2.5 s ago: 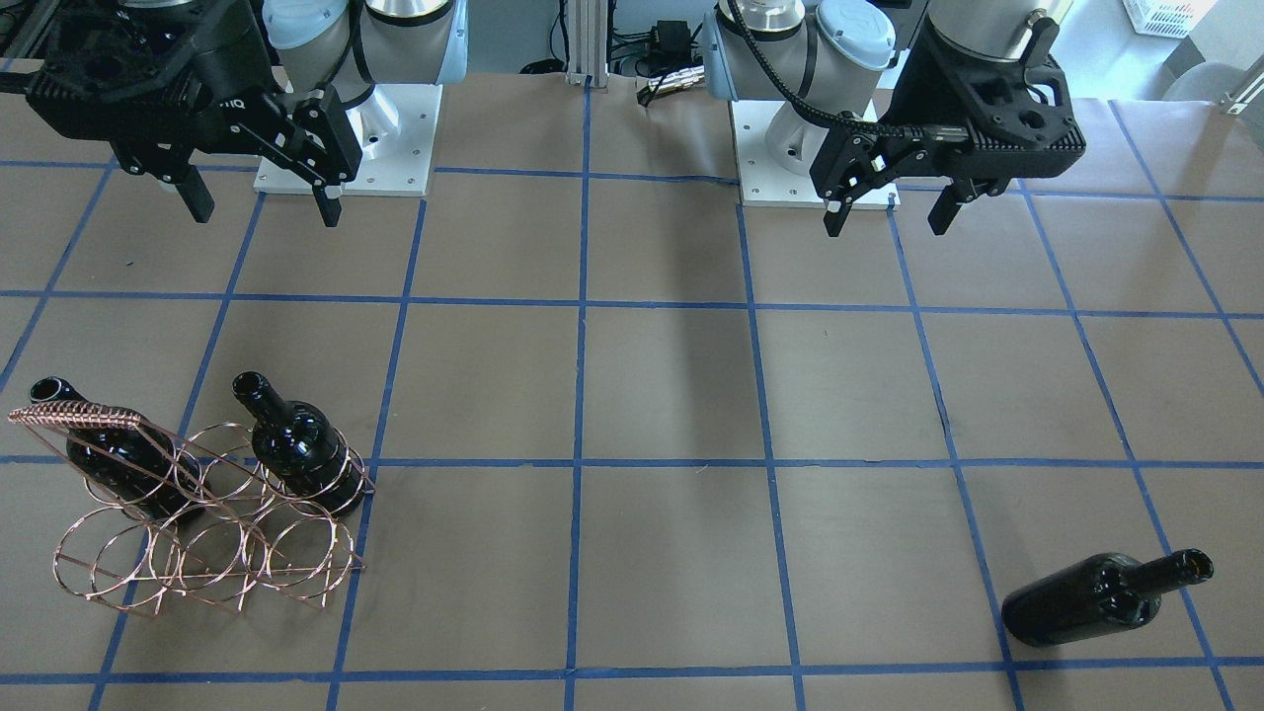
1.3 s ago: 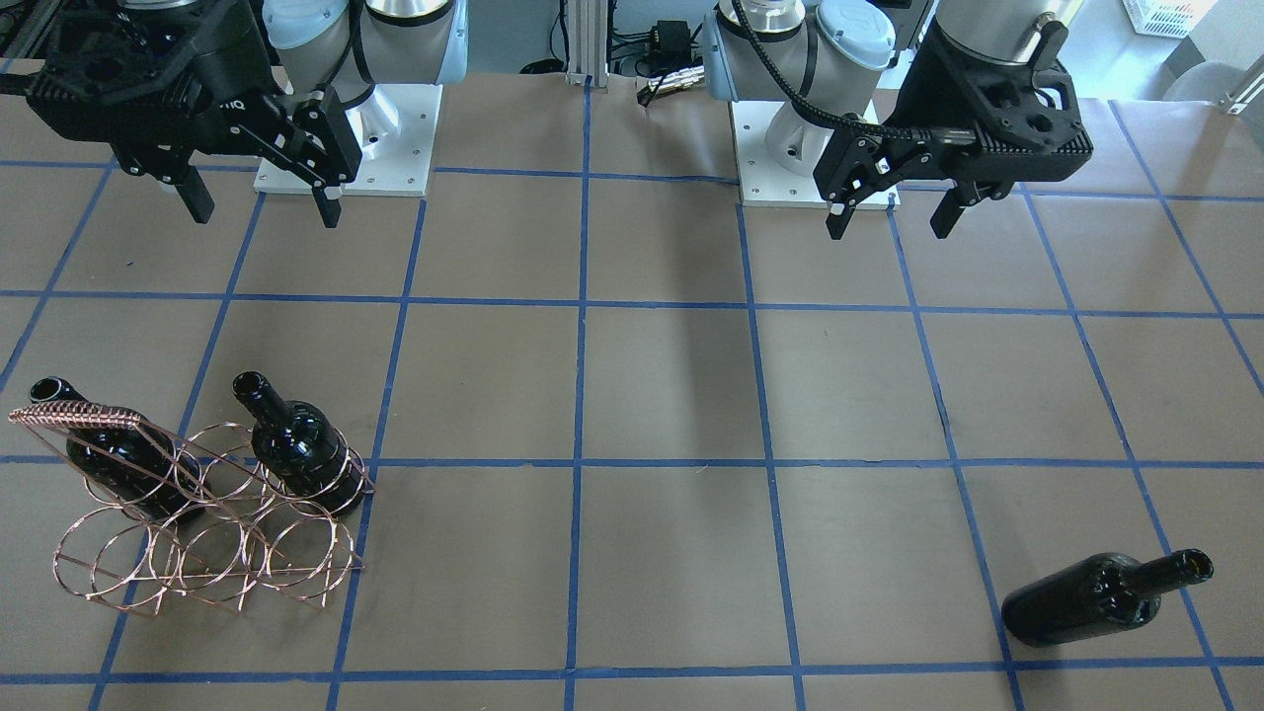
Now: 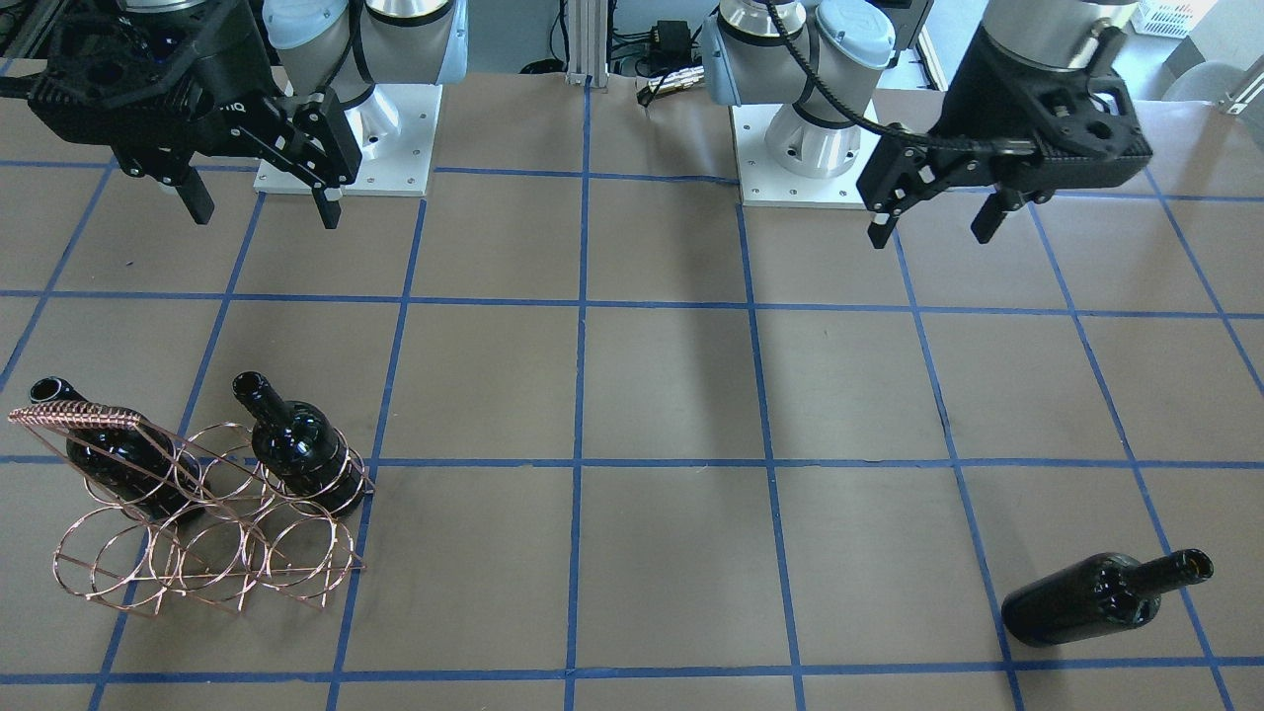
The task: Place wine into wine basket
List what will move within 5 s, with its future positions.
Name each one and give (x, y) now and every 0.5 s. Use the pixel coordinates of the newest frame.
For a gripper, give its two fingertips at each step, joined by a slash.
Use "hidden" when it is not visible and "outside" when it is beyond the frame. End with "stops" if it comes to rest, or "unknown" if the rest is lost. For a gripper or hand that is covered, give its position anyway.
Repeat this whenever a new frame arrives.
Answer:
dark wine bottle: (1092, 598) (1092, 598) (1092, 598) (1092, 598) (1092, 598) (1092, 598) (1092, 598) (1092, 598) (1092, 598) (1090, 598) (1065, 591)
robot's left gripper: (1006, 245)/(913, 251) (1173, 315)/(1082, 321) (1237, 443)/(1146, 447) (1210, 538)/(1126, 539) (1192, 566)/(1110, 566) (1206, 569)/(1122, 569) (1209, 571)/(1121, 568) (1212, 586)/(1125, 577) (1207, 592)/(1135, 585) (1177, 596)/(1140, 592) (1158, 593)/(1127, 589)

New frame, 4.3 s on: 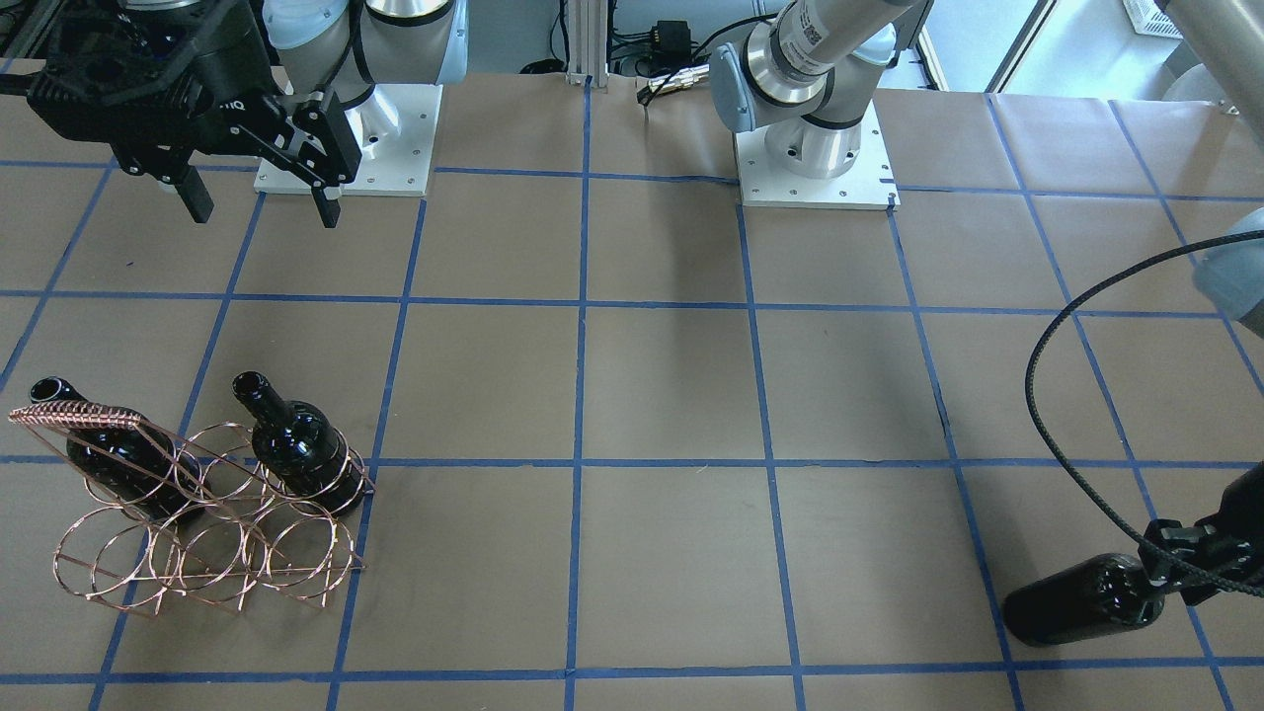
dark wine bottle: (1092, 598) (1085, 597) (989, 570) (881, 540) (761, 486) (686, 443) (662, 425) (637, 406) (627, 399) (622, 395) (618, 392)
robot's left gripper: (1182, 595)/(1143, 591) (1164, 596)/(1133, 592) (1112, 576)/(1078, 572) (973, 526)/(939, 527) (801, 461)/(769, 463) (691, 398)/(661, 400) (666, 383)/(636, 384) (655, 376)/(626, 376) (648, 371)/(617, 371) (673, 358)/(596, 358) (707, 318)/(614, 319)

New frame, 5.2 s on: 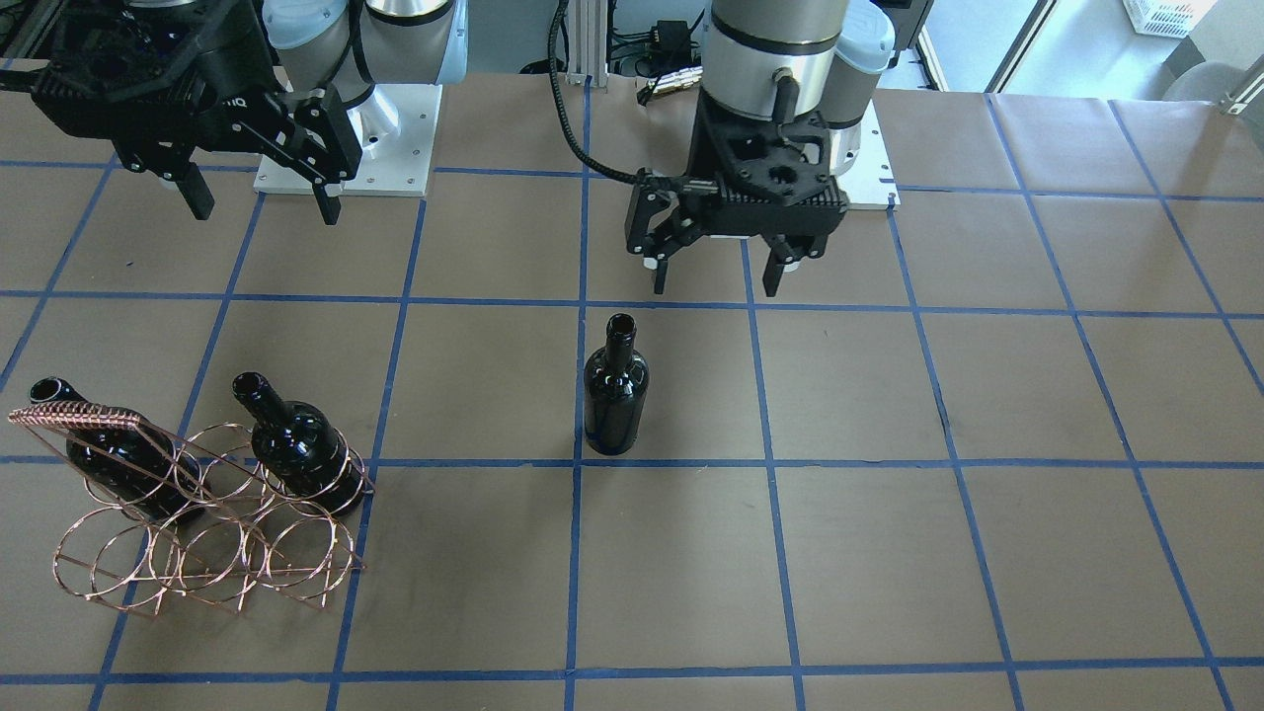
dark wine bottle: (616, 391) (616, 391) (616, 391) (616, 391) (616, 391) (616, 391) (616, 391) (616, 391) (616, 391) (570, 380) (516, 367)
robot's left gripper: (756, 293)/(657, 291) (929, 254)/(821, 253) (986, 257)/(883, 256) (988, 251)/(886, 242) (980, 247)/(879, 236) (972, 250)/(873, 238) (971, 250)/(872, 238) (970, 250)/(871, 238) (960, 251)/(862, 238) stops
robot's right gripper: (335, 217)/(218, 212) (336, 216)/(219, 211) (344, 219)/(227, 212) (474, 268)/(363, 261) (609, 311)/(511, 299) (639, 352)/(551, 338) (651, 352)/(567, 340) (658, 343)/(585, 334) (657, 343)/(590, 335) (635, 343)/(605, 340) (601, 333)/(570, 329)

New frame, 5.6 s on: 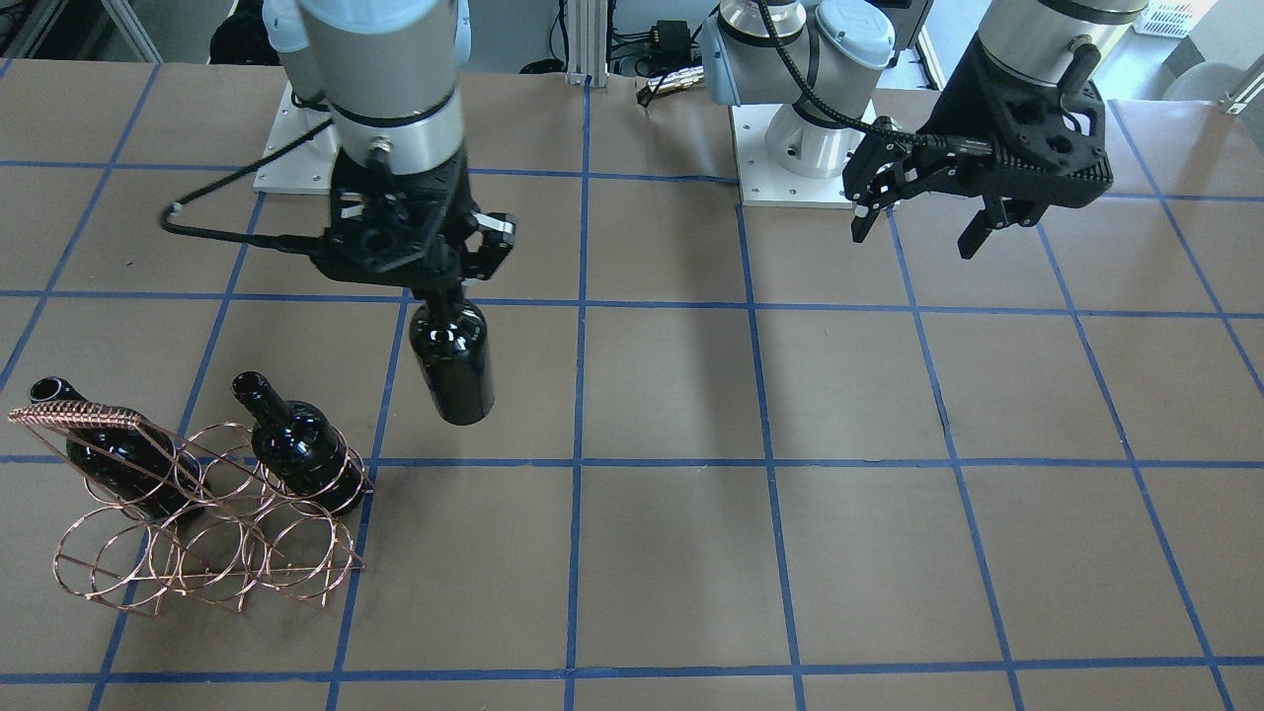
dark wine bottle: (450, 352) (278, 319) (198, 335) (179, 383) (178, 412) (188, 429) (197, 446) (202, 455) stops
robot's left gripper: (955, 252)/(858, 237) (952, 250)/(855, 236) (937, 242)/(841, 231) (931, 235)/(834, 226) (935, 234)/(837, 225) (933, 234)/(836, 225) (928, 234)/(833, 225) (928, 234)/(832, 226) (929, 232)/(833, 224) (930, 225)/(834, 216) (934, 236)/(837, 228)
robot's right gripper: (378, 269)/(340, 267) (203, 238)/(161, 237) (140, 271)/(97, 269) (130, 326)/(88, 325) (147, 343)/(107, 343) (148, 358)/(107, 358) (157, 381)/(117, 380) (176, 400)/(139, 400) (190, 416)/(155, 416) (185, 378)/(99, 376) (195, 196)/(71, 190)

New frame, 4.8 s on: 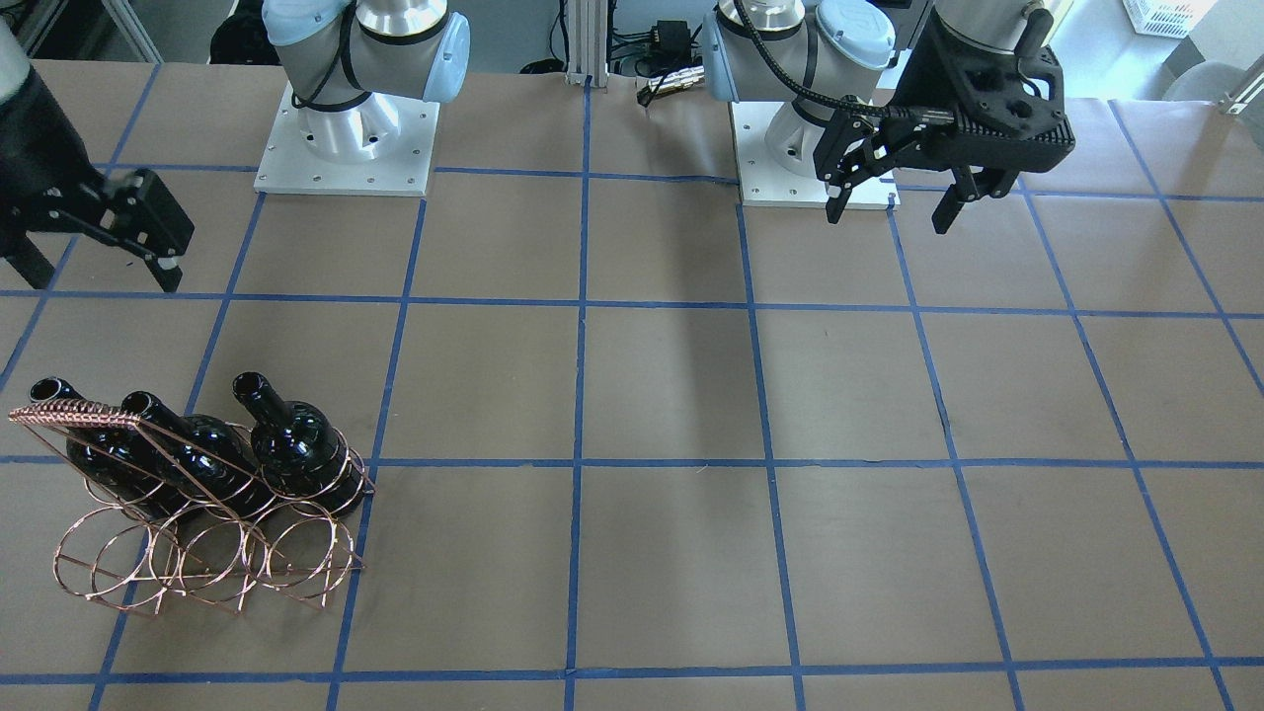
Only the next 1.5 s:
robot's right gripper: (176, 281)/(57, 277) (256, 159)/(136, 154) (299, 164)/(182, 162) (296, 172)/(178, 170)

